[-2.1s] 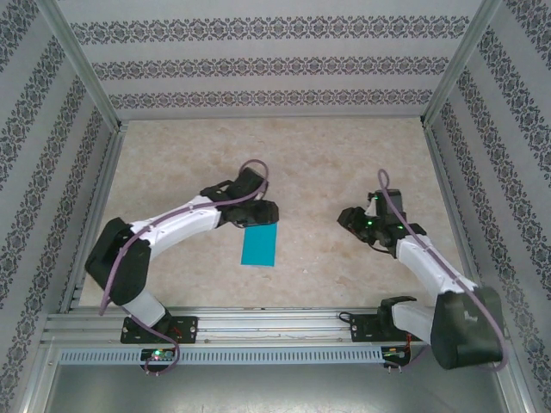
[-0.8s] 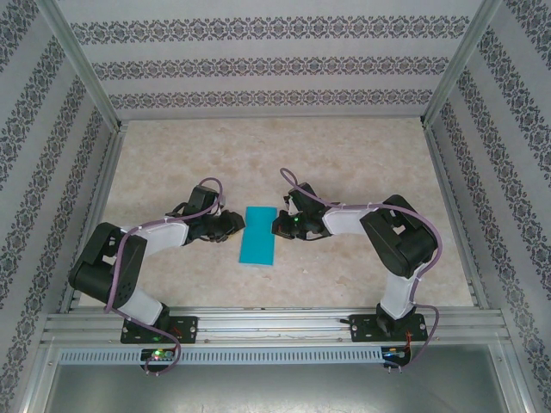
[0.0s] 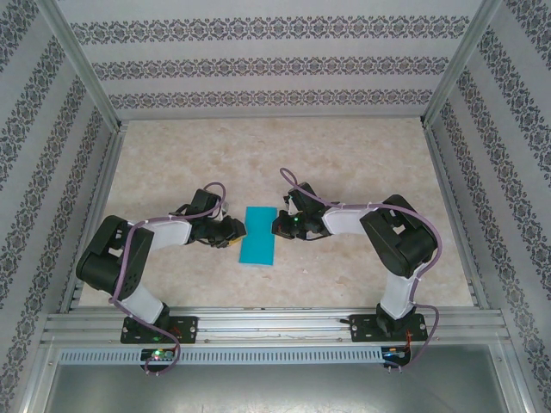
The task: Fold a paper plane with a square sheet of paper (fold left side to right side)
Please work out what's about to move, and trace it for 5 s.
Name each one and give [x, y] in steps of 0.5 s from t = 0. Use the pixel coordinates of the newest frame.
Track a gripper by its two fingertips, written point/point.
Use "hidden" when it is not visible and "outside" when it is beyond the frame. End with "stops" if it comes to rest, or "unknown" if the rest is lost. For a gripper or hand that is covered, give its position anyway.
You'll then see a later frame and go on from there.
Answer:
teal paper sheet: [259, 235] [259, 235] [259, 235] [259, 235] [260, 236] [264, 235] [266, 234] [268, 234] [268, 235] stops
robot's left gripper: [241, 238]/[246, 235] [243, 240]/[248, 237] [244, 237]/[250, 232] [243, 241]/[249, 236] [245, 242]/[245, 242] [250, 240]/[250, 240] [252, 240]/[252, 239] [254, 240]/[254, 240] [253, 242]/[255, 240] [250, 228]/[256, 224] [266, 228]/[268, 227]
robot's right gripper: [273, 232]/[273, 232] [273, 232]/[273, 232] [273, 232]/[273, 232] [273, 232]/[273, 232] [274, 232]/[274, 232] [276, 221]/[287, 221] [264, 269]/[277, 254] [256, 263]/[267, 248] [261, 255]/[262, 255] [270, 256]/[270, 256] [270, 255]/[270, 255]

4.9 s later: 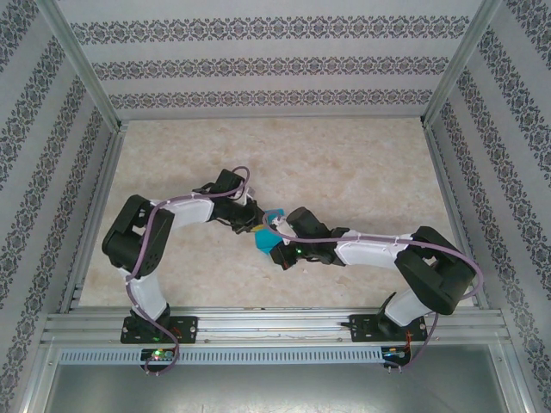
robot's left gripper: [265, 226]/[267, 225] [266, 232]/[267, 231] [266, 232]/[267, 232] [267, 232]/[268, 231] [267, 232]/[268, 231] [267, 232]/[268, 231] [267, 232]/[270, 231] [263, 213]/[268, 212] [264, 236]/[265, 235] [268, 238]/[269, 237] [268, 240]/[269, 239]
robot's right gripper: [271, 256]/[271, 256] [271, 254]/[271, 254] [276, 252]/[276, 252] [281, 249]/[281, 249] stops

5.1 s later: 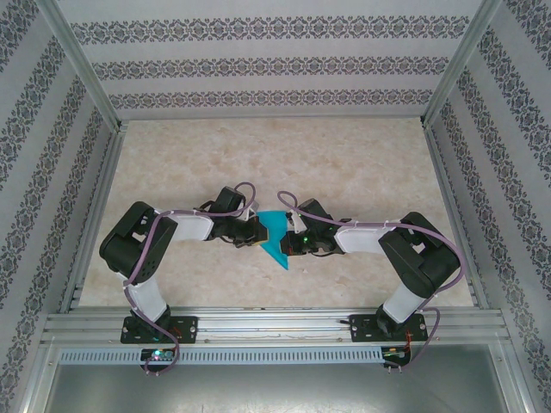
robot's right gripper: [282, 249]/[282, 249] [282, 249]/[282, 249] [283, 246]/[286, 246] [285, 238]/[286, 238] [279, 255]/[279, 255] [279, 257]/[279, 257] [280, 260]/[280, 260] [280, 262]/[280, 262] [282, 263]/[282, 263] [283, 265]/[283, 265] [288, 262]/[289, 262]

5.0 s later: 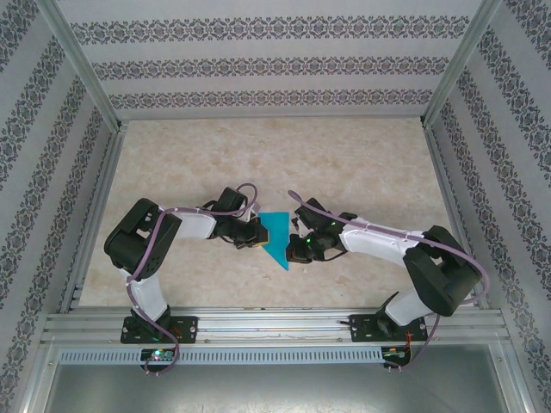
robot's left gripper: [268, 242]/[269, 242] [268, 242]/[269, 242] [268, 242]/[269, 242] [268, 242]/[269, 242] [264, 239]/[265, 239] [275, 254]/[275, 254] [275, 250]/[276, 250] [274, 250]/[274, 250] [253, 235]/[254, 235] [259, 233]/[259, 233] [269, 244]/[270, 244]

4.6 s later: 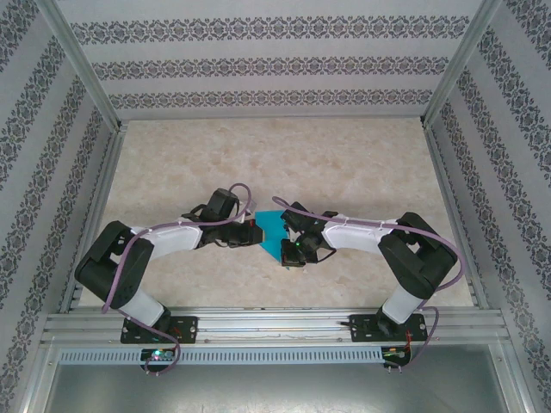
robot's left gripper: [264, 239]/[264, 239] [271, 244]/[271, 244] [270, 245]/[270, 245] [270, 245]/[270, 245] [270, 245]/[270, 245] [269, 245]/[269, 245] [268, 245]/[269, 245] [268, 245]/[269, 245] [267, 243]/[271, 242] [237, 224]/[249, 219] [236, 225]/[248, 219]
robot's right gripper: [287, 265]/[287, 265] [287, 265]/[287, 265] [285, 263]/[285, 263] [275, 255]/[275, 255] [274, 256]/[274, 256] [278, 258]/[278, 258] [284, 261]/[284, 261] [293, 264]/[293, 264] [304, 260]/[310, 261] [278, 239]/[291, 237] [276, 237]/[279, 236]

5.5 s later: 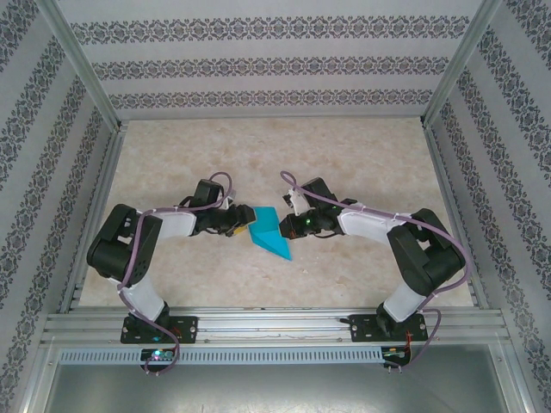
robot's left gripper: [246, 226]/[256, 220] [255, 221]/[259, 217] [259, 217]/[263, 213] [263, 213]/[266, 210] [260, 213]/[266, 207] [221, 200]/[228, 191] [221, 225]/[229, 215] [246, 237]/[255, 229] [261, 233]/[269, 227] stops
robot's right gripper: [280, 232]/[280, 232] [281, 227]/[293, 225] [272, 253]/[285, 245] [275, 250]/[285, 242] [280, 245]/[280, 245] [278, 247]/[278, 247] [276, 248]/[276, 248] [273, 248]/[273, 248] [272, 249]/[272, 249] [273, 249]/[273, 249] [272, 241]/[280, 241]

